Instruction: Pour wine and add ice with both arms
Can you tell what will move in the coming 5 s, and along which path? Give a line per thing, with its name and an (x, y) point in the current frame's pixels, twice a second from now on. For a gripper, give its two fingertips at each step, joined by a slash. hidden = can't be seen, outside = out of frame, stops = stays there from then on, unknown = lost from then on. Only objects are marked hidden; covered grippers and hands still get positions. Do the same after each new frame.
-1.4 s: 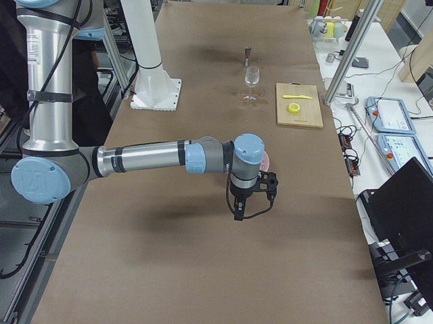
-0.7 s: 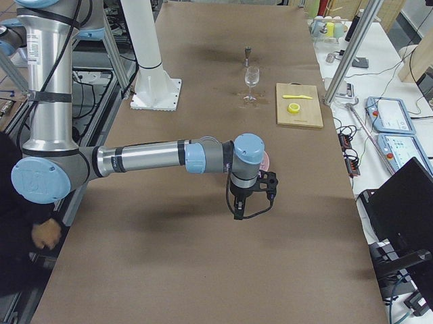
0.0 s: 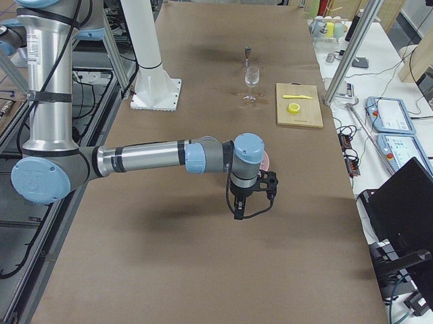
robot's left gripper: outside outside outside/(249, 1) outside/(250, 1) outside outside (248, 11)/(251, 16) (240, 25)/(244, 31) (230, 39)/(234, 46) (227, 46)/(233, 53) (228, 51)/(234, 58)

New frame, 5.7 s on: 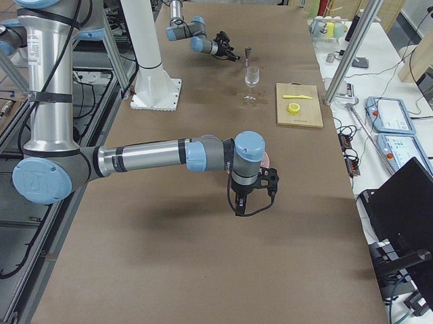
steel jigger: (247, 57) (247, 57) (247, 57) (247, 57) (247, 57) (247, 56) (250, 49) (251, 44) (249, 43) (245, 45) (242, 47)
robot's left gripper: (233, 51)/(239, 60) (235, 54)/(241, 62) (241, 56)/(247, 64) (245, 54)/(251, 62) (247, 57)/(251, 62) (250, 59)/(252, 62) (253, 53)/(254, 55) (254, 49)/(256, 51) (253, 49)/(254, 52) (247, 50)/(247, 53) (246, 51)/(246, 55)

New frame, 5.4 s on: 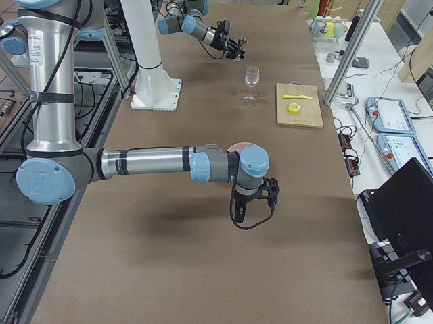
steel jigger: (239, 49) (239, 49) (239, 49) (241, 48) (241, 46) (242, 46) (242, 47) (242, 44) (242, 40) (244, 38) (246, 35)
robot's left gripper: (244, 55)/(244, 59) (240, 59)/(240, 63) (241, 56)/(241, 60) (243, 53)/(242, 58) (243, 50)/(242, 55) (243, 48)/(242, 53) (243, 48)/(242, 53) (243, 45)/(242, 50) (244, 38)/(243, 44) (248, 36)/(247, 42) (249, 32)/(248, 38)

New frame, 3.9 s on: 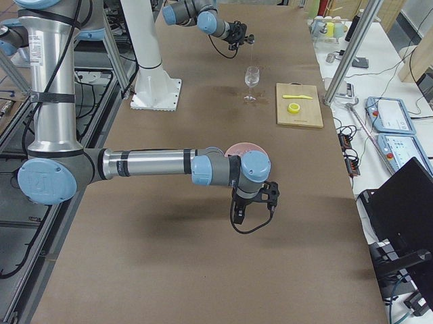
steel jigger: (242, 40) (244, 38) (246, 36) (248, 34) (248, 34) (250, 33) (255, 24) (260, 14) (260, 14) (261, 15) (260, 18)
robot's left gripper: (244, 39)/(242, 44) (248, 37)/(247, 42) (249, 33)/(248, 38) (249, 31)/(248, 36) (249, 30)/(248, 36) (251, 34)/(250, 40) (255, 25)/(254, 30) (261, 17)/(260, 23) (261, 19)/(261, 23) (261, 22)/(261, 26) (263, 23)/(264, 26)
robot's right gripper: (240, 196)/(237, 219) (239, 198)/(236, 220) (238, 199)/(235, 222) (238, 200)/(234, 223) (238, 200)/(234, 223) (238, 200)/(234, 222) (238, 199)/(235, 221) (240, 196)/(237, 219) (242, 192)/(240, 215) (244, 190)/(242, 212) (244, 189)/(242, 212)

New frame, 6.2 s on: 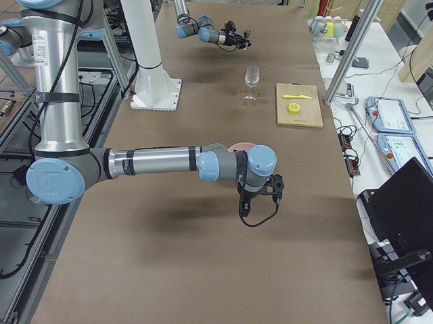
steel jigger: (246, 39) (243, 45) (242, 51) (241, 54) (240, 57) stops
robot's left gripper: (249, 44)/(250, 46) (246, 49)/(248, 51) (244, 56)/(245, 58) (243, 59)/(244, 62) (243, 61)/(244, 63) (243, 61)/(244, 64) (240, 59)/(243, 66) (240, 57)/(243, 65) (236, 56)/(239, 63) (227, 55)/(229, 62) (220, 46)/(222, 53)

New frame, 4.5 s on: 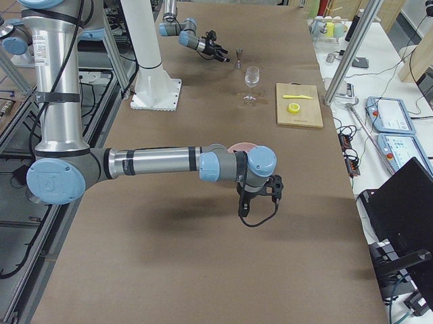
robot's left gripper: (228, 55)/(229, 62) (221, 47)/(222, 54) (220, 31)/(221, 39) (236, 23)/(237, 31) (256, 9)/(255, 19) (264, 5)/(263, 14) stops
robot's right gripper: (243, 190)/(241, 212) (245, 188)/(244, 210) (249, 175)/(250, 196) (247, 158)/(251, 178) (252, 146)/(258, 163) (251, 147)/(259, 161) (248, 151)/(257, 165) (244, 152)/(252, 166) (243, 154)/(252, 168) (244, 158)/(251, 169) (245, 161)/(249, 168)

